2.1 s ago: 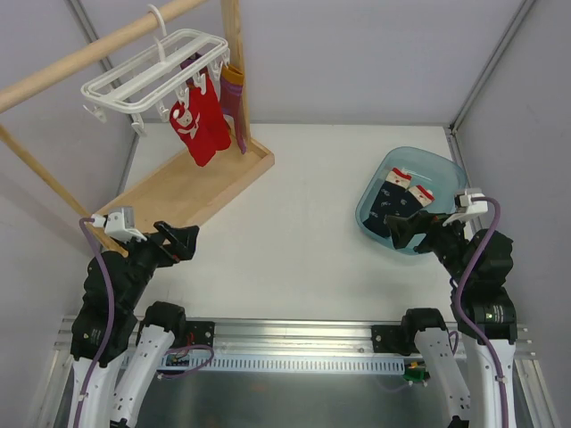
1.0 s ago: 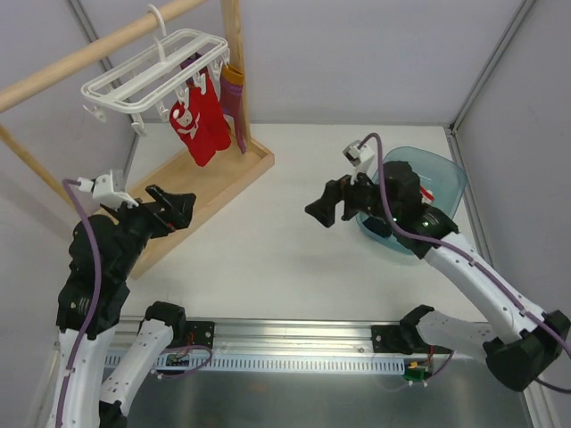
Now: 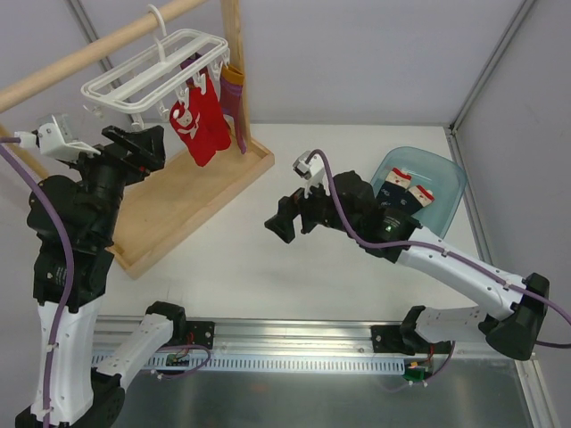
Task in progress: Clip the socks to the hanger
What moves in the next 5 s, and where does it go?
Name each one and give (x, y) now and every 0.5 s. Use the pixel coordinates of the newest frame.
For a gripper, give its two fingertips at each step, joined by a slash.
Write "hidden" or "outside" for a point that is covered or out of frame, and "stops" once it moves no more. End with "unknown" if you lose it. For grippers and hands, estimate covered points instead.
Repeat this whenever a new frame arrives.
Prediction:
robot's left gripper: (129, 136)/(159, 124) (129, 121)/(155, 105) (142, 119)/(169, 115) (136, 116)/(164, 114) (142, 119)/(173, 122) (158, 115)/(182, 119) (163, 110)/(180, 114) (175, 113)/(178, 114) (170, 119)/(173, 119) (177, 133)/(178, 132) (176, 133)/(178, 131)
robot's right gripper: (266, 223)/(289, 203) (272, 223)/(297, 205) (274, 221)/(299, 203) (266, 225)/(288, 206) (263, 228)/(285, 208) (263, 229)/(285, 209) (263, 228)/(285, 209) (263, 227)/(285, 208) (230, 190)/(251, 163) (183, 155)/(200, 132) (176, 148)/(180, 141)

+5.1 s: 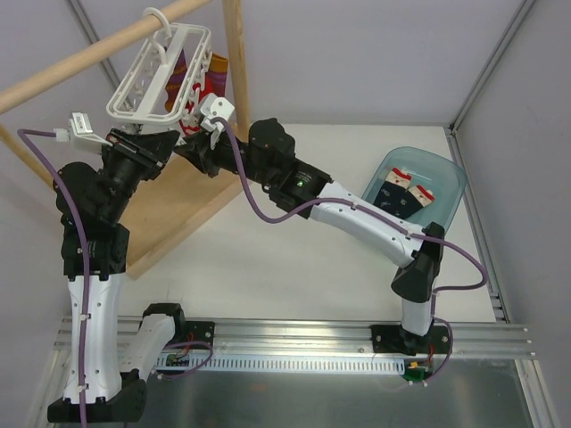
robot's left gripper: (175, 133)/(177, 131) (171, 137)/(186, 131) (171, 125)/(184, 121) (175, 119)/(187, 117) (181, 115)/(188, 111) (180, 115)/(185, 113) (180, 114)/(183, 113) (176, 113)/(180, 111) (163, 114)/(167, 112) stops
robot's right gripper: (175, 147)/(178, 144) (179, 149)/(182, 145) (182, 148)/(184, 145) (183, 143)/(184, 142) (178, 147)/(179, 146) (179, 144)/(180, 143) (180, 145)/(181, 144) (237, 171)/(253, 152) (372, 162)/(407, 165) (413, 195)/(439, 207) (419, 190)/(436, 205)

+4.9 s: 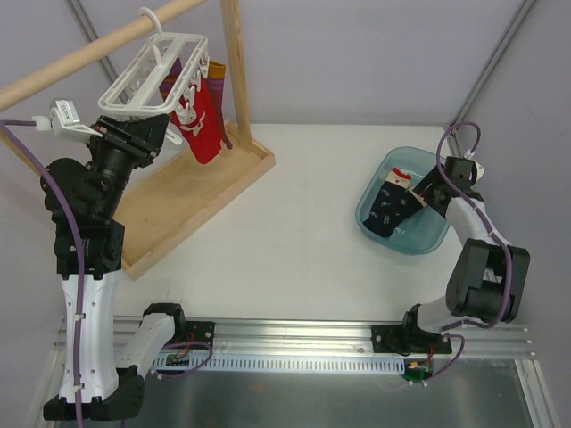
navy Santa sock: (405, 206) (405, 206) (402, 208) (405, 203) (409, 200) (387, 207) (383, 212) stops
navy Santa sock: (386, 199) (386, 199) (388, 198) (393, 195) (400, 195) (387, 211) stops
robot's right gripper: (420, 191)/(437, 206) (418, 194)/(432, 209) (420, 193)/(427, 201) (426, 187)/(426, 187) (423, 172)/(423, 172) (383, 187)/(383, 187) (373, 196)/(373, 196) (366, 196)/(375, 195) (363, 196)/(379, 196) (372, 192)/(391, 195) (368, 187)/(384, 189)

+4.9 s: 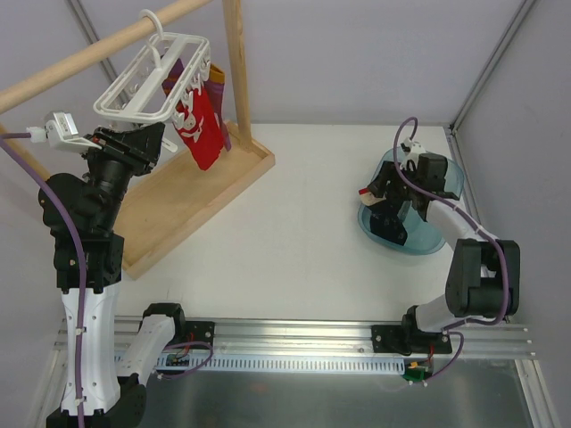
navy Santa sock: (383, 215) (385, 213) (378, 202) (299, 195) (241, 191) (220, 191) (220, 192) (222, 188) (223, 183) (218, 183) (211, 184)
robot's left gripper: (155, 124)/(160, 122) (156, 124)/(160, 122) (157, 124)/(162, 122) (163, 125)/(168, 124) (169, 128)/(173, 127) (172, 128)/(176, 127) (171, 130)/(176, 129) (172, 132)/(177, 131) (173, 133)/(177, 132) (174, 134)/(179, 134) (171, 140)/(186, 141)
robot's right gripper: (368, 187)/(385, 189) (374, 193)/(375, 193) (372, 175)/(372, 175) (280, 170)/(280, 170) (210, 165)/(210, 165) (196, 163)/(196, 163) (196, 165)/(196, 165) (198, 162)/(198, 162) (196, 155)/(196, 155) (190, 152)/(190, 152) (190, 152)/(190, 152)

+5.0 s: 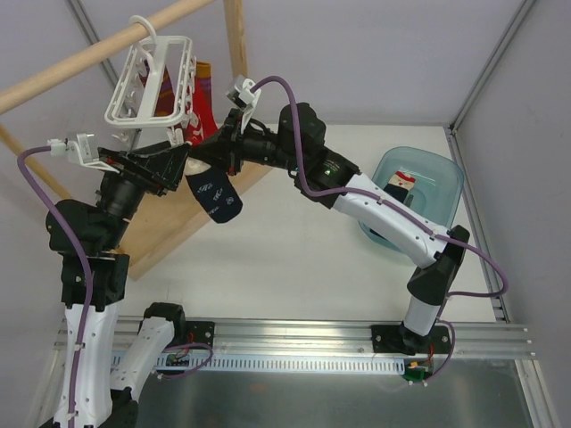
navy Santa sock: (211, 185) (220, 180) (232, 169) (244, 158) (243, 161) (232, 160) (206, 156) (231, 162) (221, 165) (218, 166) (211, 166)
robot's left gripper: (171, 140)/(186, 141) (153, 141)/(180, 138) (139, 143)/(169, 131) (136, 140)/(166, 127) (151, 126)/(172, 120) (164, 119)/(169, 118) (165, 115)/(168, 114) (166, 119)/(169, 117) (165, 121)/(168, 119) (168, 120)/(171, 119) (170, 121)/(173, 120)
robot's right gripper: (190, 153)/(190, 153) (200, 148)/(200, 148) (213, 138)/(213, 138) (226, 128)/(226, 128) (226, 127)/(226, 127) (230, 124)/(237, 119) (214, 149)/(225, 134) (178, 148)/(189, 131) (168, 146)/(179, 130) (164, 153)/(176, 133) (167, 141)/(170, 136)

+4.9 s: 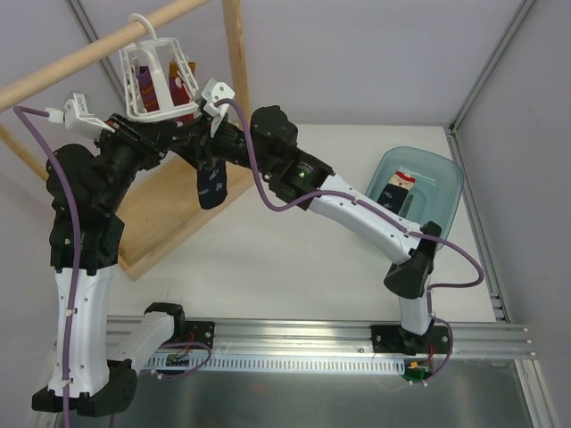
navy Santa sock: (211, 166) (209, 170) (222, 163) (219, 166) (229, 160) (225, 158) (227, 158) (222, 149) (212, 157) (218, 143) (204, 160)
robot's left gripper: (170, 122)/(173, 120) (162, 124)/(176, 117) (157, 119)/(174, 112) (160, 117)/(175, 112) (169, 112)/(180, 108) (167, 109)/(175, 106) (170, 107)/(175, 106) (163, 109)/(169, 107) (158, 108)/(164, 107) stops
robot's right gripper: (166, 144)/(172, 134) (167, 143)/(168, 141) (166, 144)/(167, 143) (173, 143)/(174, 142) (174, 138)/(174, 138) (175, 134)/(175, 134) (174, 141)/(179, 138) (248, 150)/(267, 132) (375, 170)/(406, 174) (404, 183)/(426, 196) (403, 166)/(421, 178)

